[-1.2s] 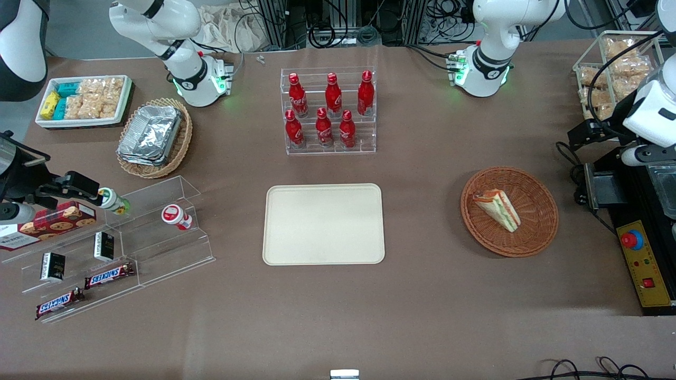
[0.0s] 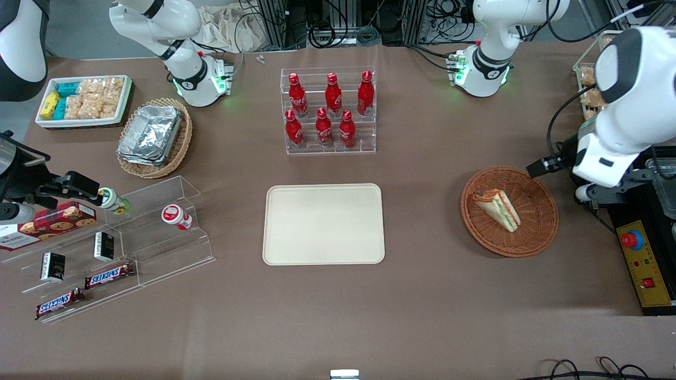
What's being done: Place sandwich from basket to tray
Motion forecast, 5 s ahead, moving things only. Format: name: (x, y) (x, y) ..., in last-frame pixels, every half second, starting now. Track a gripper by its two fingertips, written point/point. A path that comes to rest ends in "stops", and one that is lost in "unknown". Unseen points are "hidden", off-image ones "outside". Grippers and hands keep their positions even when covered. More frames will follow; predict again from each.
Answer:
wrapped triangular sandwich: (497, 209) (497, 209) (497, 209) (497, 209) (497, 209) (508, 204) (512, 199) (477, 198) (443, 196) (416, 205) (390, 214)
gripper: (531, 177)/(566, 165) (499, 206)/(526, 188) (491, 211)/(512, 191) (486, 210)/(505, 191) (495, 209)/(506, 197) (505, 202)/(508, 198) (525, 195)/(529, 192) (509, 194)/(514, 191) (440, 183)/(446, 182) (387, 199)/(393, 199) (368, 210)/(372, 210)

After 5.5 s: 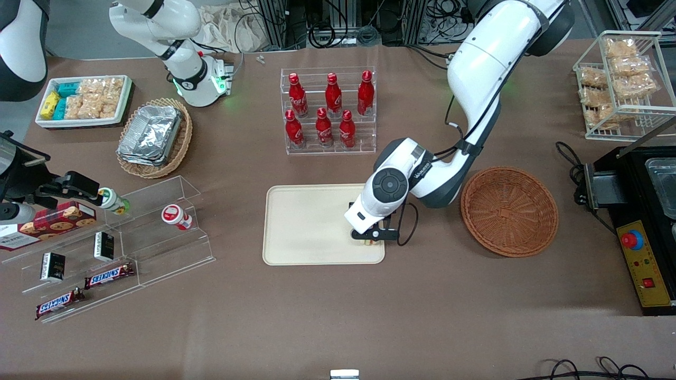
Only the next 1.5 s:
gripper: (366, 214)/(371, 214) (356, 215)/(377, 214) (388, 200)/(422, 198) (474, 192)/(513, 191)

